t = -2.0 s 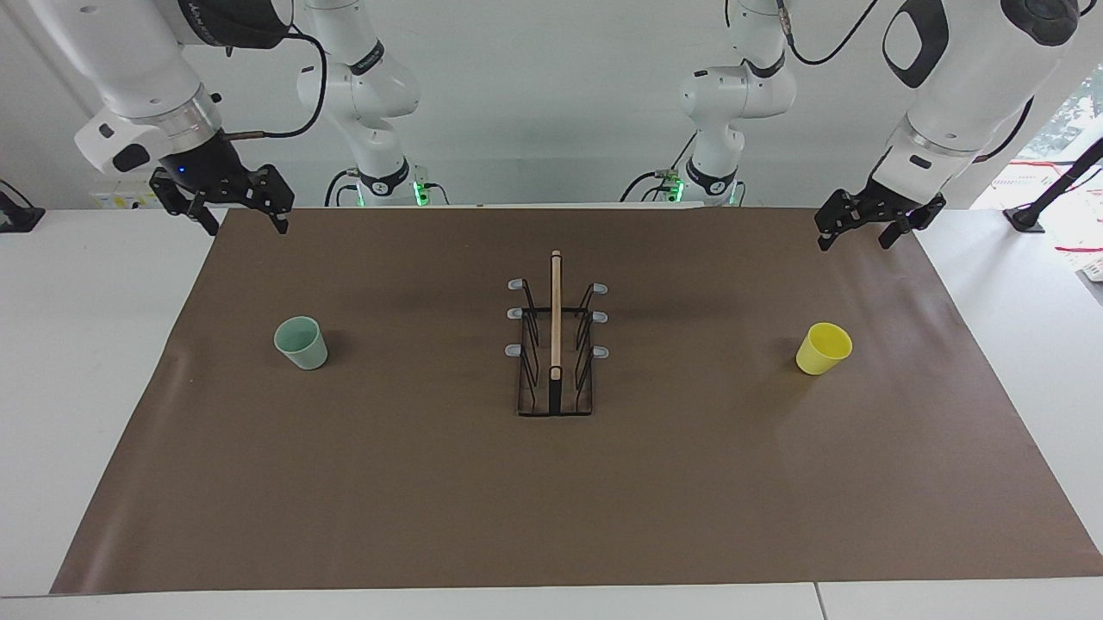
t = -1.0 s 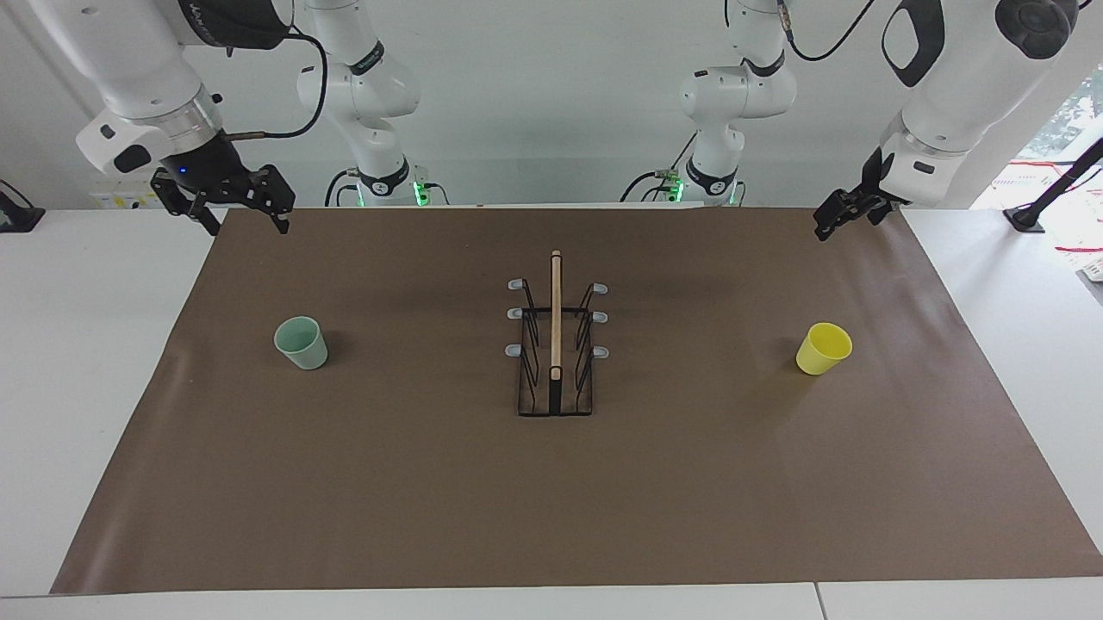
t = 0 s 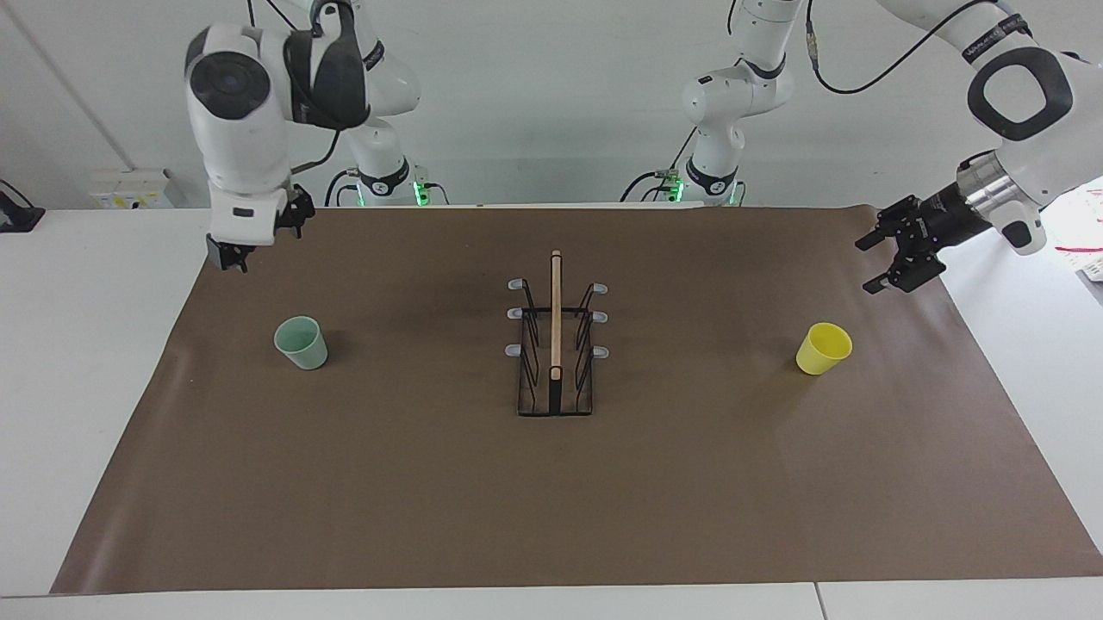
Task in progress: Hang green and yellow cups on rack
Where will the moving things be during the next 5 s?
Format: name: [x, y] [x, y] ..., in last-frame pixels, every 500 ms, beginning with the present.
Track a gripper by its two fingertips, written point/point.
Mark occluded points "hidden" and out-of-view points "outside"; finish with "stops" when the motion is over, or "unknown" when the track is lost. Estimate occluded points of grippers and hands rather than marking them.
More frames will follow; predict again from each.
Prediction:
green cup: [302, 343] [302, 343] [302, 343] [302, 343] [302, 343] [302, 343] [300, 344] [298, 344] [292, 343] [277, 330] [226, 323]
yellow cup: [822, 348] [822, 348] [822, 348] [822, 348] [822, 348] [815, 351] [818, 344] [758, 331] [673, 299] [639, 274] [624, 276]
robot's left gripper: [871, 289]/[863, 249] [907, 343]/[886, 301] [888, 366]/[864, 325] [853, 363]/[825, 326] [835, 372]/[803, 337] [819, 382]/[790, 351] [828, 378]/[806, 355] [777, 366]/[767, 341] [682, 330]/[689, 306] [649, 301]/[659, 278] [637, 304]/[649, 283]
robot's right gripper: [243, 267]/[292, 236] [291, 336]/[315, 294] [342, 360]/[352, 316] [359, 371]/[357, 329] [334, 372]/[332, 330] [332, 373]/[330, 332] [319, 375]/[318, 335] [311, 373]/[310, 333] [295, 373]/[296, 333] [273, 359]/[277, 329] [227, 353]/[241, 325]

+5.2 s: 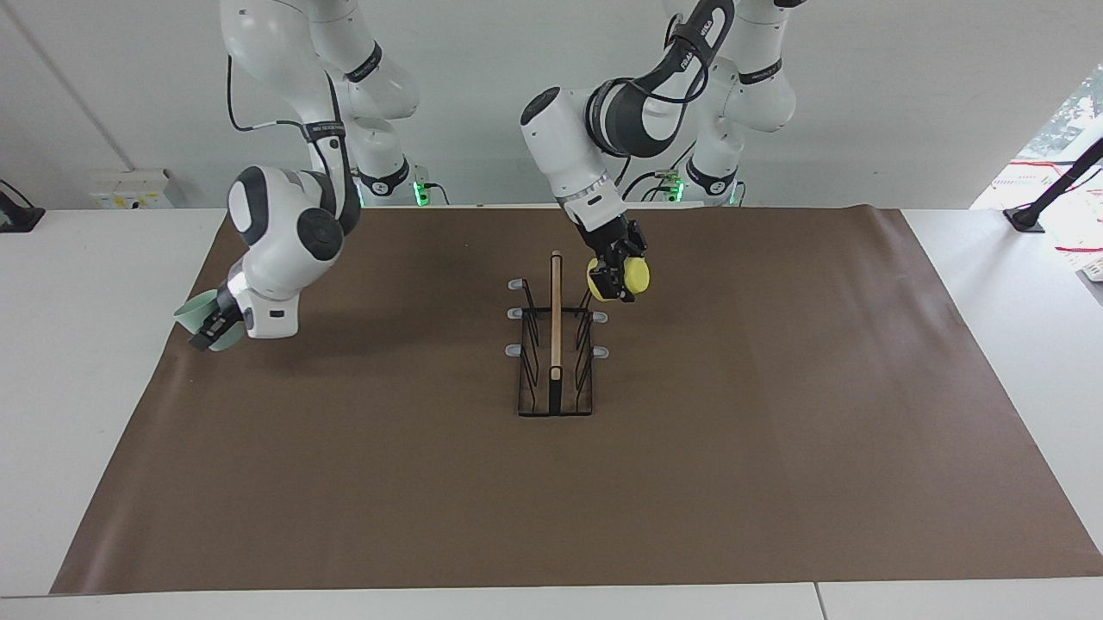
green cup: [207, 320] [188, 324] [202, 312] [265, 284] [364, 258] [438, 255] [489, 257] [504, 265] [510, 273] [515, 280] [519, 289]
yellow cup: [619, 277] [601, 280] [594, 302] stops
robot's left gripper: [631, 304]/[643, 283] [613, 304]/[627, 282] [607, 292]/[625, 261] [670, 297]/[702, 266] [774, 309]/[819, 289] [826, 282]/[875, 270] [848, 238]/[901, 230] [835, 235]/[888, 229] [833, 234]/[886, 228] [836, 236]/[890, 230] [843, 242]/[898, 236]
robot's right gripper: [193, 342]/[217, 317] [170, 340]/[201, 317] [182, 335]/[215, 311] [264, 302]/[292, 272] [375, 278]/[391, 239] [443, 279]/[456, 239] [512, 281]/[523, 242] [514, 287]/[526, 251] [527, 292]/[538, 257] [528, 304]/[539, 272] [526, 307]/[536, 275]

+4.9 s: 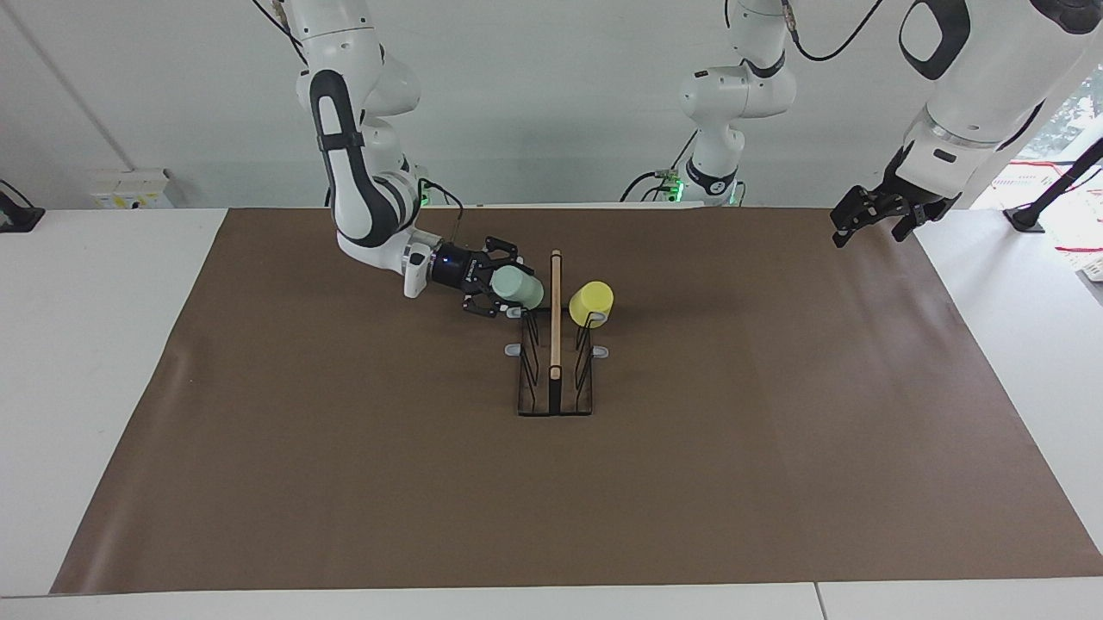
robot's right gripper: [526, 307]/[536, 275] [521, 309]/[535, 265] [455, 307]/[468, 260] [349, 315]/[364, 267] [266, 318]/[297, 271] [236, 281]/[289, 246] [266, 225]/[328, 212] [237, 223]/[298, 219] [231, 230]/[292, 228] [228, 224]/[289, 223] [211, 229]/[274, 229]

